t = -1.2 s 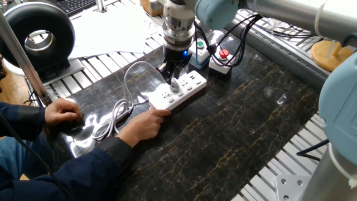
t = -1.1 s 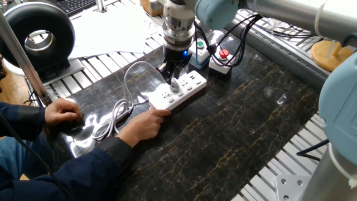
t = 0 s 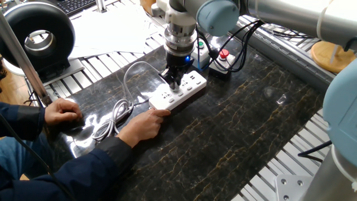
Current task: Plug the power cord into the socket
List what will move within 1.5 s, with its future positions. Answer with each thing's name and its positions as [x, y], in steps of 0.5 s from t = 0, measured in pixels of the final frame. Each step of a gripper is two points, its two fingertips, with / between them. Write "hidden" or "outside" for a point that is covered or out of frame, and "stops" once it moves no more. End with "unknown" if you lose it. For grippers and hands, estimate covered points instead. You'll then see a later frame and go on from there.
gripper: [173, 85]/[174, 85] [171, 88]/[175, 85] [170, 79]/[182, 70] [175, 65]/[175, 64]

